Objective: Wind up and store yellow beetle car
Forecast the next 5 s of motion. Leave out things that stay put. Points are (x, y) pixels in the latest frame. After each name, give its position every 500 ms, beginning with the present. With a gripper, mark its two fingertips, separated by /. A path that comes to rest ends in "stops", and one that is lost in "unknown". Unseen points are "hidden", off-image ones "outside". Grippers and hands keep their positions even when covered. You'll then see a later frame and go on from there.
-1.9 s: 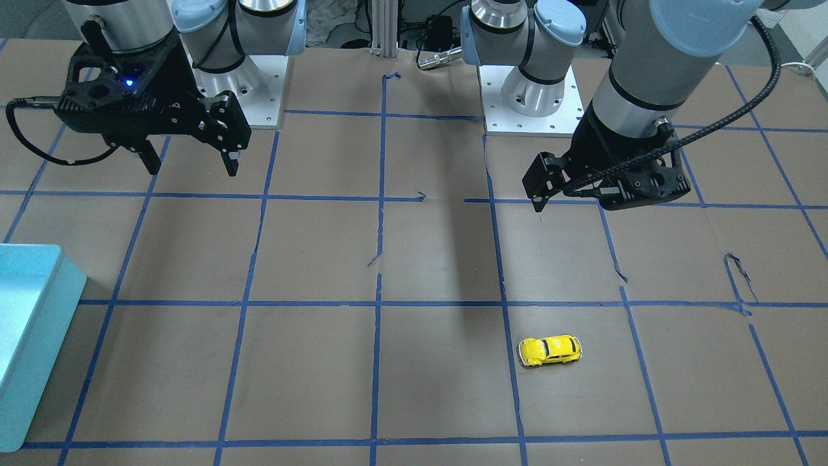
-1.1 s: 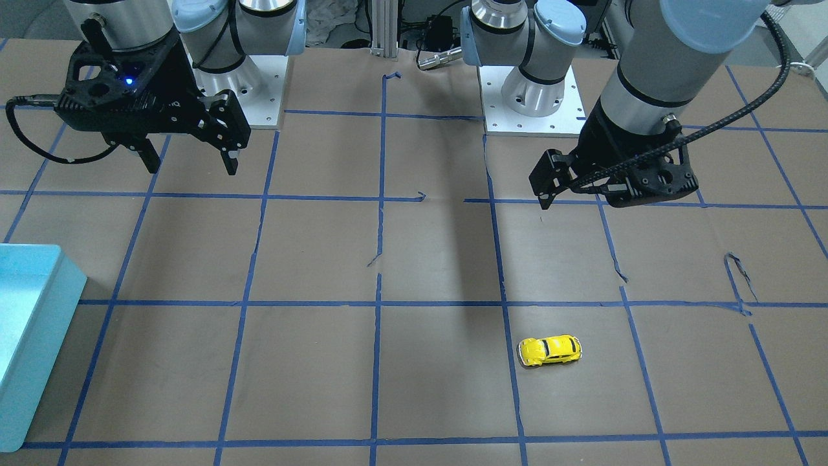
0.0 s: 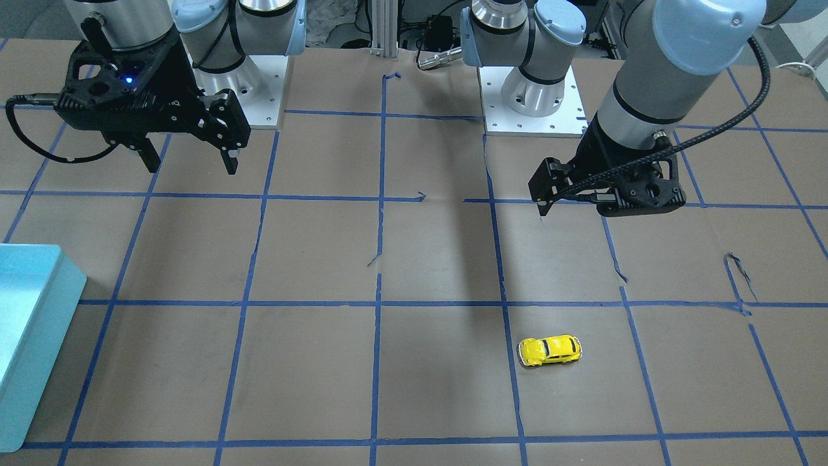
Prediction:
robot's left gripper: (600, 207)/(542, 211) (604, 208)/(545, 212) (609, 204)/(549, 208) (608, 214)/(550, 218) (622, 241)/(580, 268) (595, 273)/(587, 318) (576, 283)/(581, 331) (569, 304)/(578, 352) (560, 315)/(571, 362) (554, 321)/(564, 367) (551, 322)/(560, 368)

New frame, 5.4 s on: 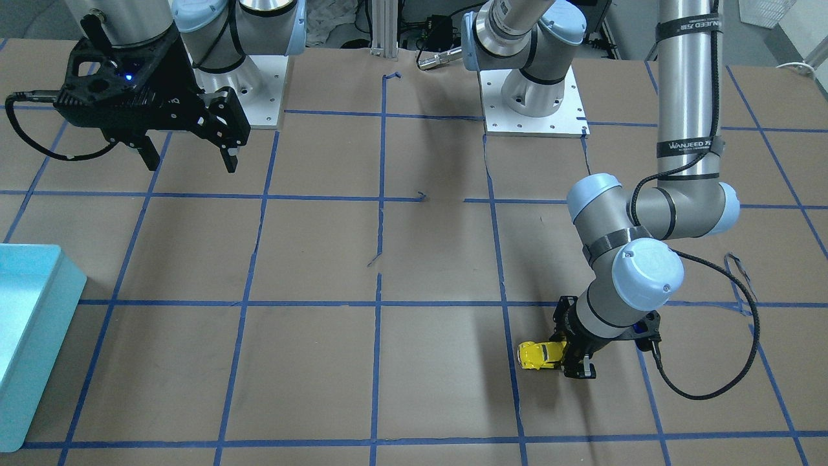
yellow toy car: (549, 355) (522, 352) (495, 349) (484, 348) (491, 349) (499, 350) (510, 351) (521, 352) (537, 353) (568, 353) (595, 353)
robot's left gripper: (552, 339)/(558, 370) (538, 347)/(543, 370) (491, 342)/(494, 365) (490, 335)/(491, 358) (494, 337)/(496, 359) (501, 339)/(503, 361) (513, 341)/(515, 364) (531, 343)/(532, 365) (552, 344)/(553, 366) (576, 344)/(578, 367) (598, 344)/(602, 366)

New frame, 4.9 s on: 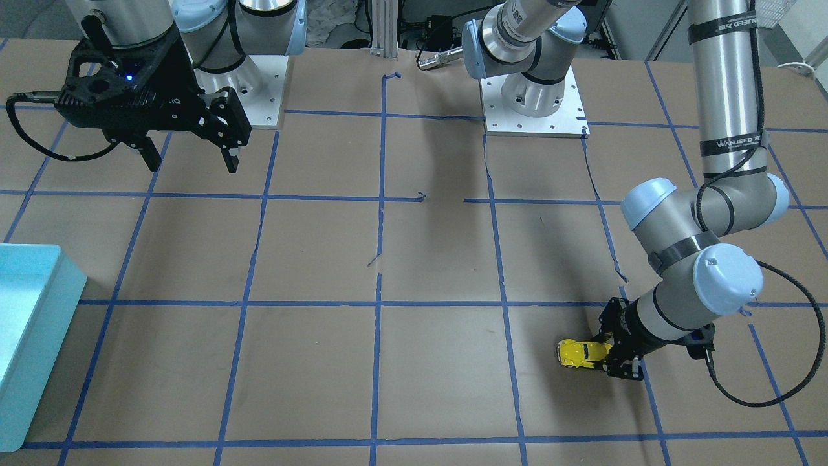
yellow toy car: (590, 353) (608, 353) (626, 352) (635, 352) (634, 353) (633, 353) (596, 356) (560, 359) (524, 362) (527, 362) (543, 363)
robot's left gripper: (592, 344)/(596, 366) (613, 343)/(617, 365) (635, 340)/(640, 362) (642, 334)/(651, 371) (639, 327)/(651, 374) (633, 330)/(643, 373) (634, 343)/(639, 365) (589, 351)/(593, 373) (525, 352)/(527, 375) (519, 351)/(520, 374) (541, 352)/(542, 374)

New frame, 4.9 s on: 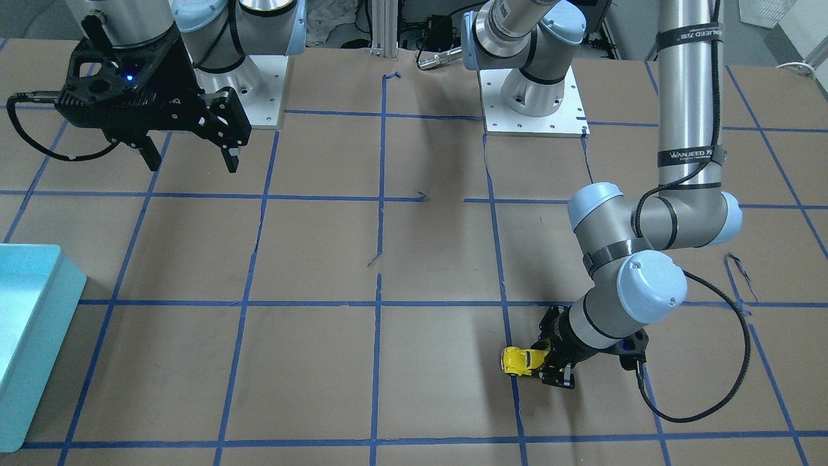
yellow toy car: (532, 362) (570, 363) (595, 362) (545, 357) (419, 347) (293, 338) (190, 331) (118, 327) (101, 326) stops
robot's left gripper: (534, 352)/(535, 374) (569, 353)/(571, 376) (601, 352)/(604, 374) (619, 343)/(628, 385) (629, 339)/(637, 387) (626, 313)/(601, 350) (666, 241)/(613, 260) (666, 210)/(609, 227) (623, 197)/(561, 203) (598, 179)/(536, 183) (594, 177)/(533, 174)
robot's right gripper: (232, 167)/(161, 166) (232, 168)/(161, 166) (232, 168)/(161, 166) (232, 167)/(161, 166) (232, 167)/(161, 166) (231, 166)/(161, 165) (231, 163)/(159, 166) (234, 162)/(163, 174) (203, 185)/(134, 210) (148, 233)/(95, 280) (113, 275)/(86, 330)

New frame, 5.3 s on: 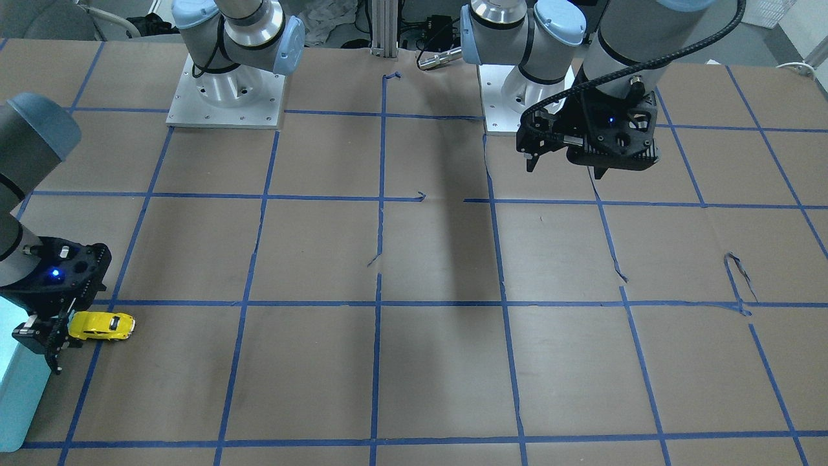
yellow toy car: (101, 326) (101, 326) (101, 326) (101, 326) (102, 325) (103, 323) (77, 321) (40, 318) (2, 316) hidden hidden
robot's right gripper: (102, 291)/(79, 343) (114, 293)/(97, 341) (112, 302)/(100, 349) (99, 301)/(83, 348) (105, 300)/(90, 342) (108, 303)/(95, 339) (105, 307)/(97, 329) (86, 299)/(75, 323) outside outside outside

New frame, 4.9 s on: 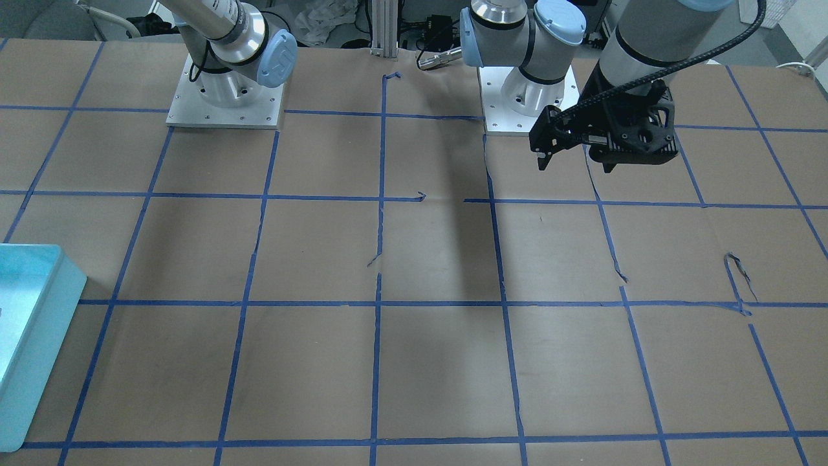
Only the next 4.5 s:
yellow toy car: hidden (0, 312) (0, 321) (1, 327) stops
robot's right gripper: outside outside outside outside outside outside (71, 254)/(71, 308) (177, 231)/(142, 286) (202, 204)/(129, 229) (215, 189)/(144, 195)

